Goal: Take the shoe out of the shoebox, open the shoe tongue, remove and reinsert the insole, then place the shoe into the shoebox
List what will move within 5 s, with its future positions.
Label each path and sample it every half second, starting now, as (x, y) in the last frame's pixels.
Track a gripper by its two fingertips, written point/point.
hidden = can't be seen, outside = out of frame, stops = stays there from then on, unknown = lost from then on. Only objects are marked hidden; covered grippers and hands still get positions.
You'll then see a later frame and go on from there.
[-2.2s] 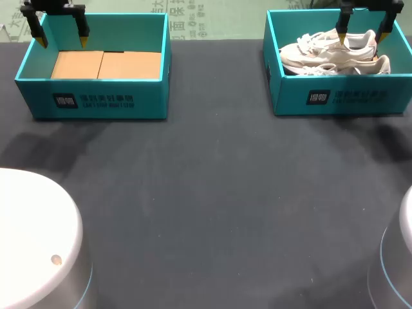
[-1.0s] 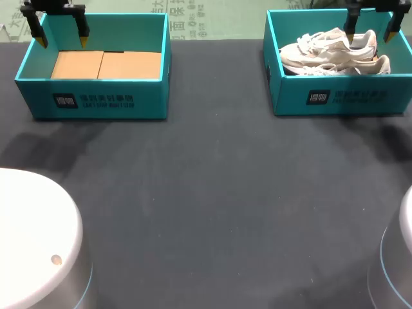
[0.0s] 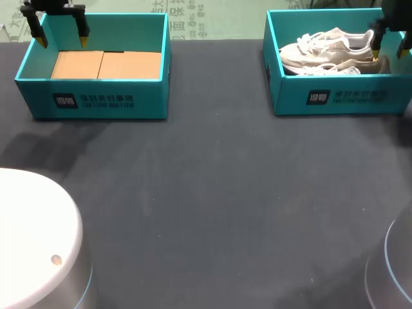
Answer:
white sneaker: (337, 72) (337, 72) (337, 72) (337, 72) (337, 72) (337, 72) (334, 71) (334, 68) (335, 64) (337, 51) (341, 24)
robot's right gripper: (376, 57)/(398, 56) (383, 63)/(398, 62) (380, 70)/(395, 70) (373, 70)/(395, 69) (370, 75)/(394, 75) (369, 82)/(392, 81) (376, 82)/(384, 82) (381, 81)/(388, 81) (382, 75)/(389, 75) (387, 53)/(394, 53) (394, 26)/(402, 25)

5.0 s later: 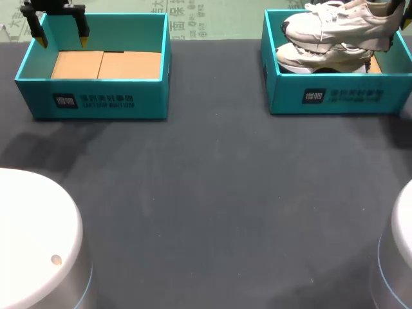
white sneaker: (341, 24) (323, 31) (302, 43) (289, 68) (279, 91) (249, 127) (235, 143) (227, 159) (220, 177) (219, 180) (218, 184)
robot's right gripper: (394, 26)/(402, 25) (382, 20)/(391, 21) (362, 47)/(371, 48) (346, 85)/(355, 86) (344, 90)/(354, 90) (316, 123)/(325, 123) (298, 142)/(306, 143) (287, 163)/(295, 164) (279, 173)/(287, 174) (275, 180)/(283, 181) (275, 187)/(283, 188)

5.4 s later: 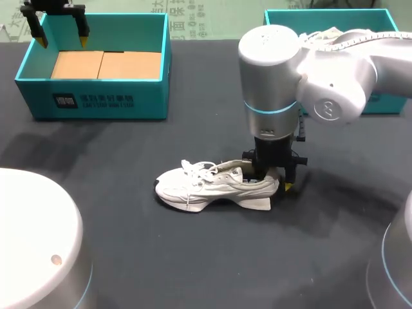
robot's right gripper: (267, 185)/(285, 187) (254, 162)/(291, 166) (269, 153)/(304, 151) (301, 150)/(328, 138) (317, 162)/(328, 146) (317, 188)/(320, 165) (318, 195)/(321, 171) (317, 202)/(318, 176) (302, 199)/(305, 172) (288, 196)/(291, 168) (278, 198)/(280, 171)

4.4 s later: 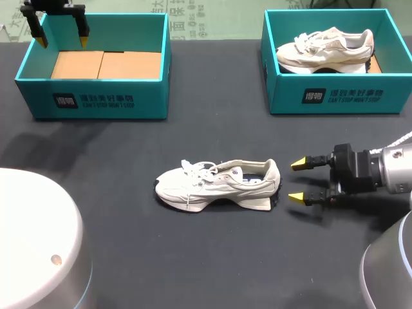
robot's left gripper: (49, 44)/(83, 43) (49, 44)/(83, 43) (49, 44)/(83, 43) (49, 44)/(83, 43) (49, 44)/(83, 43) (49, 44)/(83, 43) (49, 44)/(83, 43) (50, 44)/(84, 44) (85, 59)/(121, 60) (91, 61)/(127, 62) (120, 75)/(156, 78)
robot's right gripper: (291, 197)/(293, 169) (280, 197)/(282, 171) (272, 198)/(273, 171) (266, 199)/(267, 172) (259, 200)/(260, 172) (254, 199)/(255, 172) stops

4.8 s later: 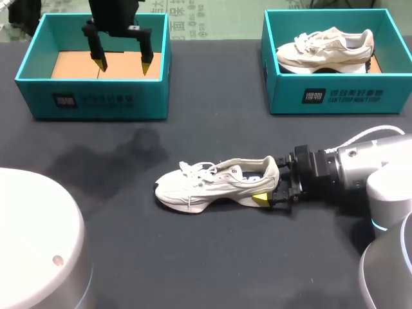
robot's left gripper: (109, 68)/(145, 70) (137, 92)/(174, 95) (149, 100)/(186, 106) (182, 114)/(218, 122) (188, 114)/(224, 124) (206, 130)/(241, 143) (213, 136)/(249, 147) (209, 152)/(244, 159) (209, 160)/(244, 168) (211, 165)/(244, 173) (208, 170)/(241, 178)

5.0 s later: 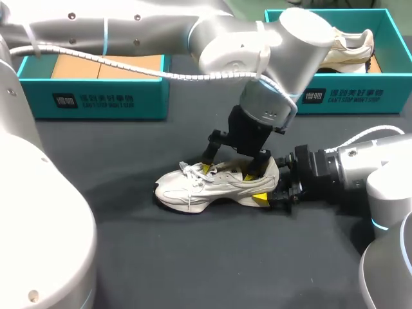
robot's left gripper: (208, 170)/(241, 178) (206, 172)/(233, 179) (208, 169)/(228, 174) (217, 163)/(229, 167) (226, 164)/(233, 167) (224, 171)/(226, 172) (220, 172)/(221, 172) (193, 170)/(195, 170) (179, 170)/(180, 170) (165, 182)/(166, 182) (154, 188)/(167, 185)

